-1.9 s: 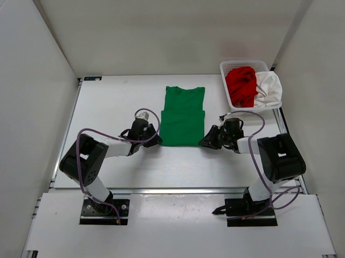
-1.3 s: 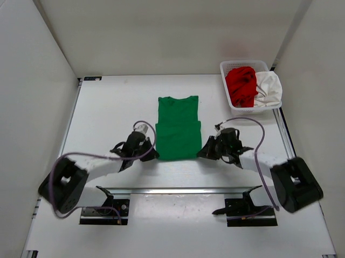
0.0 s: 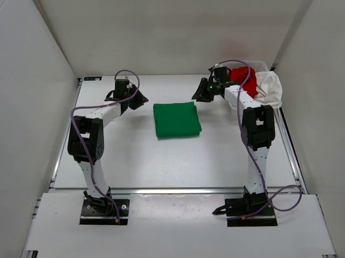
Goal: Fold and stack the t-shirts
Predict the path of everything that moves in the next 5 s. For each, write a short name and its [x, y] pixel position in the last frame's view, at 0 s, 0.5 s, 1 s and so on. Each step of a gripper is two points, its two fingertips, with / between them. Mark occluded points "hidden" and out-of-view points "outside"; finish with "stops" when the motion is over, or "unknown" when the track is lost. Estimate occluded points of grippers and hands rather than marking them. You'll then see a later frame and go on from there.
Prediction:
green t-shirt: [177, 120] [176, 121] [176, 121] [180, 121] [154, 106] [107, 95] [102, 95] [100, 98] [99, 99] [96, 96] [96, 96]
robot's left gripper: [144, 103]/[148, 100] [167, 128]/[170, 126] [157, 131]/[163, 128] [154, 123]/[164, 118] [163, 102]/[163, 102] [92, 99]/[92, 98] [91, 103]/[91, 102] [86, 114]/[87, 105] [85, 104]/[87, 98] [116, 107]/[116, 107] [110, 97]/[110, 97]
robot's right gripper: [192, 99]/[196, 100] [191, 123]/[192, 123] [192, 126]/[194, 126] [188, 112]/[194, 114] [193, 110]/[198, 112] [190, 113]/[194, 115] [185, 118]/[189, 120] [182, 120]/[188, 123] [183, 120]/[184, 121] [184, 120]/[184, 120] [187, 118]/[188, 118]

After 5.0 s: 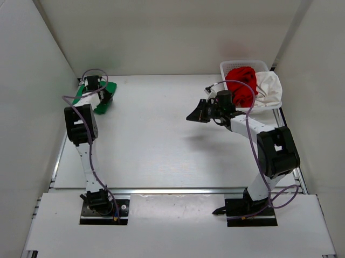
red t-shirt: [241, 87] [241, 87] [241, 87] [241, 84] [238, 70] [235, 56] [201, 111] [182, 153] [182, 153] [182, 153] [176, 128]
robot's left gripper: [111, 99]/[111, 99] [109, 93]/[110, 91] [174, 106]/[178, 105] [187, 157]/[191, 157] [182, 154]/[186, 154] [173, 139]/[177, 138] [147, 133]/[151, 131] [145, 137]/[150, 134] [150, 164]/[158, 164] [165, 169]/[165, 169] [159, 129]/[159, 129]
robot's right gripper: [187, 118]/[187, 118] [191, 113]/[191, 113] [234, 73]/[236, 74] [239, 76]/[247, 81] [238, 75]/[239, 76] [238, 21]/[239, 21] [224, 37]/[225, 36] [199, 85]/[202, 87] [210, 115]/[212, 116] [215, 139]/[222, 143] [213, 135]/[214, 136]

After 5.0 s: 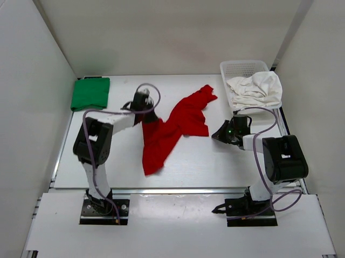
red t-shirt: [175, 126] [176, 103] [176, 103] [176, 103] [177, 107] [178, 112] [178, 113] [179, 113] [181, 116] stops
robot's left gripper: [158, 120]/[158, 120] [139, 117]/[144, 114] [133, 125]/[137, 121] [133, 121]/[136, 118] [125, 124]/[129, 120] [117, 129]/[121, 123] [121, 124]/[121, 123] [120, 82]/[120, 82] [118, 127]/[122, 124] [127, 114]/[135, 110] [130, 117]/[130, 117]
robot's right gripper: [212, 135]/[213, 136] [202, 134]/[206, 137] [189, 124]/[192, 126] [190, 121]/[192, 122] [201, 129]/[201, 130] [213, 135]/[214, 136] [211, 136]/[212, 137] [211, 131]/[211, 131] [212, 141]/[213, 141] [209, 144]/[210, 145] [210, 143]/[210, 143]

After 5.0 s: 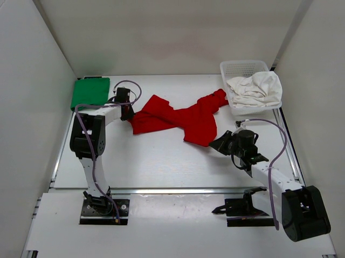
red t-shirt: [181, 117] [181, 117] [181, 117] [181, 117] [178, 120] [176, 122] [175, 123] [176, 121] [177, 119] stops
robot's left gripper: [130, 117]/[130, 117] [130, 104]/[130, 104] [125, 115]/[133, 112] [130, 114]/[130, 114] [138, 70]/[138, 70] [115, 134]/[130, 131] [126, 151]/[135, 147] [137, 128]/[137, 128] [119, 105]/[131, 97] [118, 137]/[121, 132] [118, 131]/[119, 125]
robot's right gripper: [209, 143]/[210, 144] [209, 141]/[210, 141] [208, 141]/[209, 142] [208, 140]/[208, 141] [207, 126]/[208, 126] [210, 143]/[211, 143] [212, 146]/[213, 146] [212, 150]/[213, 150] [211, 155]/[212, 155] [209, 159]/[209, 159] [209, 159]/[209, 159]

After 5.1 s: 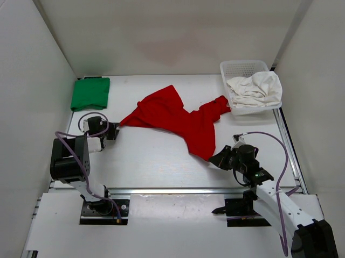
red t-shirt: [178, 118] [178, 118] [176, 116] [172, 111] [173, 107] [169, 93] [166, 48] [163, 96] [166, 119] [166, 122] [163, 117]
robot's left gripper: [118, 130]/[118, 124] [119, 126]/[119, 122] [120, 119]/[120, 119] [99, 67]/[99, 67] [85, 60]/[85, 60] [109, 71]/[109, 71] [67, 23]/[67, 23] [101, 117]/[101, 117] [109, 142]/[109, 142] [107, 141]/[107, 141] [101, 142]/[101, 142]
robot's right gripper: [209, 159]/[209, 160] [209, 160]/[210, 160] [210, 157]/[211, 157] [231, 96]/[232, 96] [244, 42]/[246, 42] [224, 48]/[225, 48] outside [232, 129]/[233, 129] [223, 157]/[224, 157] [219, 140]/[220, 140] [209, 104]/[210, 104]

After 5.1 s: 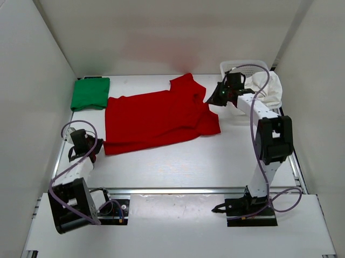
red t-shirt: [163, 116] [161, 116] [161, 116] [163, 116] [167, 117] [170, 119] stops
robot's left gripper: [101, 140]/[101, 140] [99, 137]/[101, 132] [120, 143]/[123, 140] [129, 140]/[131, 137] [128, 141]/[131, 139] [126, 147]/[129, 144] [134, 141]/[138, 138] [168, 147]/[172, 146] [168, 151]/[172, 150] [169, 151]/[172, 150] [169, 148]/[173, 148]
robot's right gripper: [208, 102]/[209, 102] [204, 95]/[208, 96] [215, 125]/[219, 126] [218, 127]/[222, 130] [221, 129]/[221, 129] [230, 149]/[230, 149] [222, 134]/[223, 135] [201, 137]/[207, 139] [199, 136]/[202, 137] [192, 117]/[194, 118] [203, 114]/[205, 114]

